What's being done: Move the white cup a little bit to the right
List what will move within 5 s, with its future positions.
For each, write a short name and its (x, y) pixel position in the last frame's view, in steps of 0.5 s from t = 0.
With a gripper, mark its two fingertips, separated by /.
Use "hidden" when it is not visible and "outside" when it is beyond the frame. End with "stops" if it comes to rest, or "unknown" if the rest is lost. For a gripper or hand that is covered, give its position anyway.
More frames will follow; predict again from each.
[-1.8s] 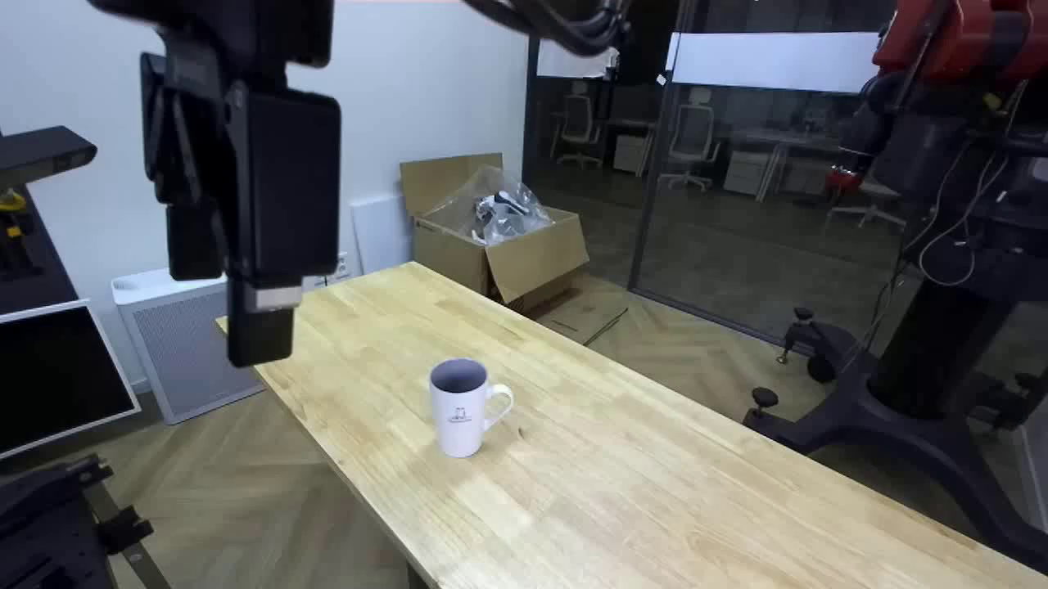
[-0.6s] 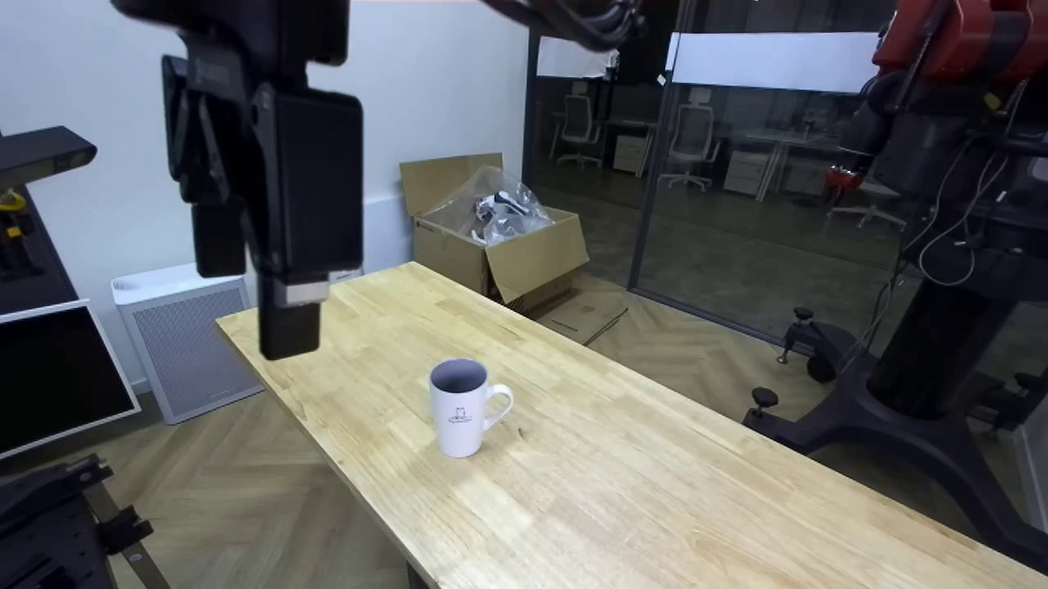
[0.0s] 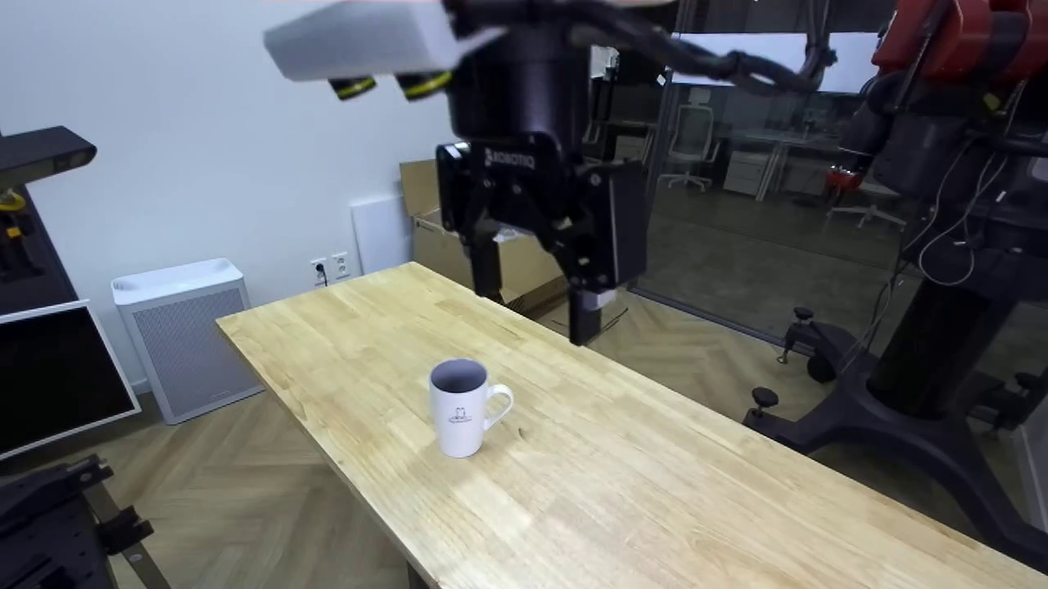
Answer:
gripper: (581, 339)/(491, 294) (594, 355)/(518, 331) (583, 362)/(511, 340) (586, 338)/(517, 337) (556, 332)/(494, 330) (516, 345)/(451, 340) (526, 355)/(460, 352) (535, 361)/(472, 364) (530, 371)/(471, 375) (523, 380)/(479, 384) (503, 385)/(489, 387)

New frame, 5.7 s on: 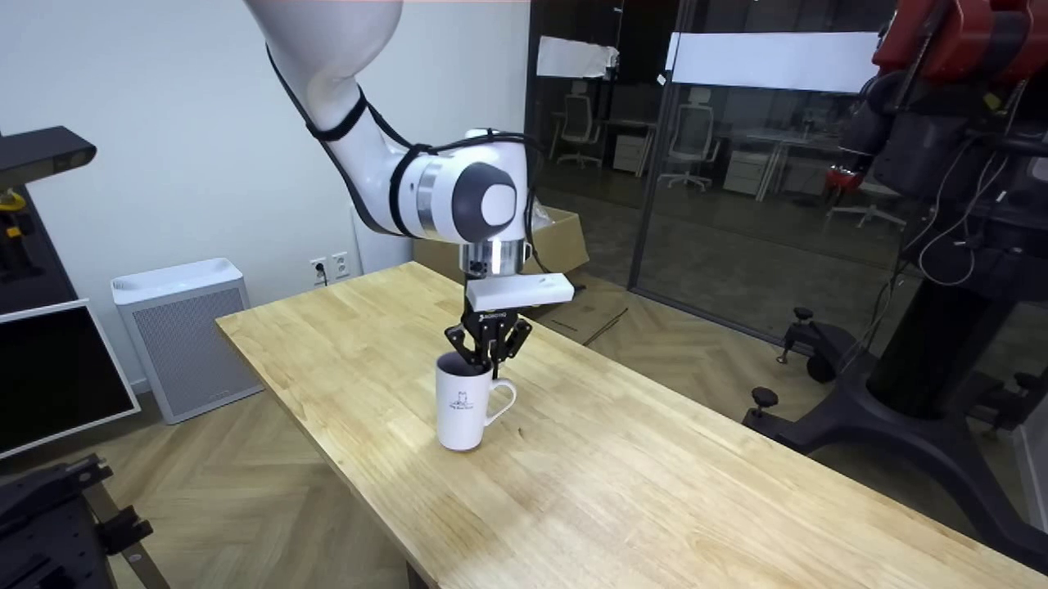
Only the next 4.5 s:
white cup: (467, 401) (462, 402) (457, 407) (452, 433) (463, 435) (463, 444) (461, 446) (471, 444) stops
gripper: (490, 382)/(483, 383) (488, 379)/(482, 379) (482, 397)/(476, 396) (476, 433)/(470, 430) (490, 435)/(486, 430) (480, 447)/(476, 442) (480, 449)/(476, 443) (492, 445)/(488, 440) (496, 440)/(492, 436) (503, 443)/(483, 419)

